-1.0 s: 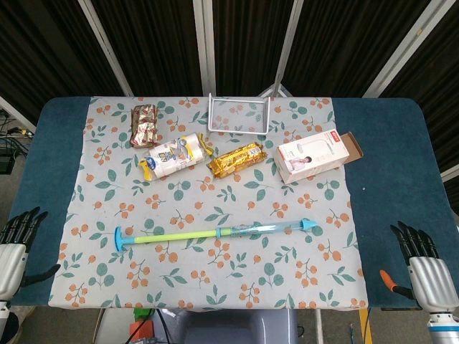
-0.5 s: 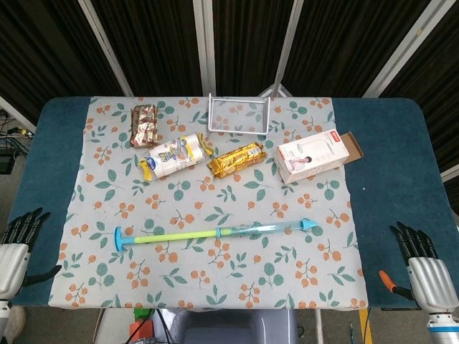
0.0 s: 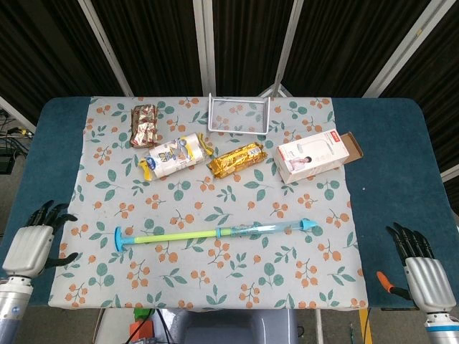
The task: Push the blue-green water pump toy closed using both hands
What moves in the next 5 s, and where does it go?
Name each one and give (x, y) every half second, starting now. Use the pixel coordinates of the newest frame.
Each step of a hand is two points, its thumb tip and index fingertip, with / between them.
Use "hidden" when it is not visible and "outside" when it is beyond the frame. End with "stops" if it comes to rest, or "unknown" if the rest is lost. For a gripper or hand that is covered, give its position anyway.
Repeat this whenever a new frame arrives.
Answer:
blue-green water pump toy: (216, 232) (216, 232) (216, 232) (216, 232) (216, 232) (217, 232) (221, 230) (223, 228) stops
left robot hand: (77, 254)/(77, 219) (117, 249)/(119, 226) (133, 249)/(134, 233) (135, 246)/(136, 234) (134, 244)/(135, 235) (135, 241)/(135, 233) (137, 236)/(138, 227) (138, 232)/(139, 223) stops
right robot hand: (377, 272)/(387, 227) (378, 272)/(388, 227) (377, 272)/(388, 227) (377, 272)/(388, 227) (377, 273)/(388, 227) (369, 270)/(377, 224) (348, 261)/(351, 215) (331, 258)/(325, 217) (323, 252)/(314, 220) (316, 248)/(309, 221) (313, 247)/(306, 224)

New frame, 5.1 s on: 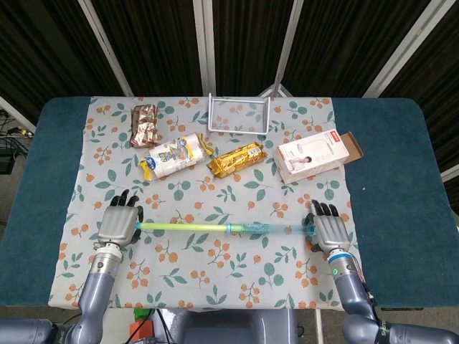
blue-green water pump toy: (225, 228) (226, 230) (226, 230) (227, 231) (225, 233) (227, 236) (229, 237) (230, 242) (229, 249) stops
left robot hand: (140, 231)/(141, 221) (139, 230)/(141, 221) (143, 231)/(145, 222) (153, 232)/(155, 223) (163, 232)/(166, 224) (173, 236)/(175, 227) (178, 238)/(180, 229) (180, 242)/(185, 221) (166, 245)/(172, 204) (132, 238)/(134, 192) (62, 264)/(52, 211)
right robot hand: (312, 247)/(306, 224) (311, 246)/(306, 227) (310, 245)/(305, 227) (301, 244)/(297, 227) (287, 244)/(287, 232) (283, 246)/(283, 234) (280, 246)/(280, 234) (284, 245)/(282, 224) (300, 243)/(297, 206) (325, 241)/(325, 201) (377, 264)/(382, 223)

